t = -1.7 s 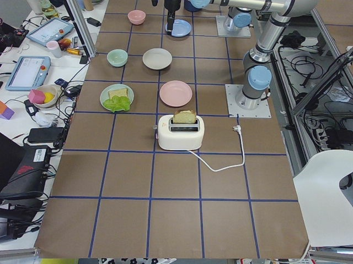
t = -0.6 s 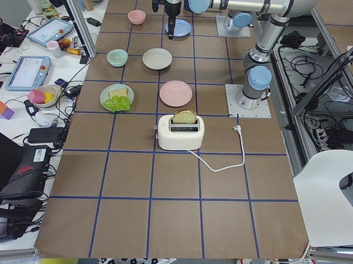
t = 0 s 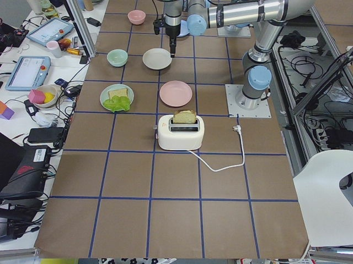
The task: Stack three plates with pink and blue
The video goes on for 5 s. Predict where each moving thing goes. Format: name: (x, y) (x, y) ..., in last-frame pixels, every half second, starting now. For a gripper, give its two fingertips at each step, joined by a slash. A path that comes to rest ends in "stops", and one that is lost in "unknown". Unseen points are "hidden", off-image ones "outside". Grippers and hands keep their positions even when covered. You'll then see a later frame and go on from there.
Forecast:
pink plate: (176, 94) (176, 94) (176, 94) (176, 94) (176, 94) (176, 94) (176, 94) (175, 94) (172, 95) (166, 86) (158, 73)
blue plate: (178, 28) (178, 28) (178, 28) (178, 28) (178, 28) (178, 28) (178, 28) (176, 25) (172, 18) (170, 15) (169, 13)
robot's left gripper: (173, 58)/(173, 48) (175, 67)/(174, 60) (174, 75)/(173, 70) (174, 79)/(173, 75) (174, 81)/(174, 77) (174, 83)/(174, 79) (173, 84)/(173, 81) (173, 84)/(173, 83) (171, 85)/(171, 84) (168, 79)/(168, 78) (159, 64)/(159, 64)
robot's right gripper: outside outside (173, 8)/(174, 2) (175, 18)/(176, 11) (176, 22)/(176, 17) (178, 24)/(178, 21) (178, 24)/(178, 23) (178, 20)/(178, 20) (173, 11)/(174, 10) (172, 8)/(172, 7) (172, 7)/(172, 7)

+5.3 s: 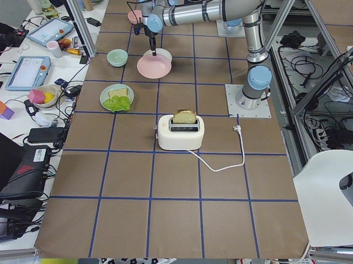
pink plate: (154, 66) (152, 57) (155, 55) (158, 55) (159, 54) (157, 54) (157, 55) (156, 56) stops
blue plate: (169, 13) (168, 15) (168, 15) (168, 16) (168, 16) (168, 17) (168, 17) (168, 18) (168, 18) (168, 20) (167, 26)
robot's left gripper: (155, 57)/(155, 56) (152, 48)/(152, 48) (155, 45)/(155, 45) (158, 47)/(158, 46) (158, 47)/(158, 47) (156, 46)/(156, 46) (155, 48)/(155, 48) (155, 49)/(155, 49) (155, 50)/(155, 49) (155, 49)/(154, 46) (153, 41)/(152, 37)

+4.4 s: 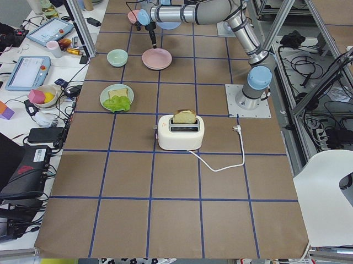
blue plate: (168, 19) (167, 25) (165, 30) (163, 36) (158, 43) (157, 48) (157, 52) (157, 55) stops
robot's left gripper: (155, 50)/(154, 47) (153, 42)/(152, 39) (150, 37)/(149, 33) (147, 35)/(147, 31) (152, 36)/(153, 32) (159, 39)/(160, 35) (165, 41)/(166, 36) (172, 42)/(173, 37) (177, 42)/(177, 35) (176, 41)/(177, 31) (175, 40)/(175, 30)
robot's right gripper: (171, 9)/(171, 8) (171, 10)/(171, 10) (170, 18)/(170, 18) (169, 27)/(169, 27) (166, 36)/(166, 35) (163, 41)/(164, 41) (164, 45)/(164, 45) (162, 45)/(163, 44) (154, 36)/(158, 30) (160, 15)/(162, 8) outside

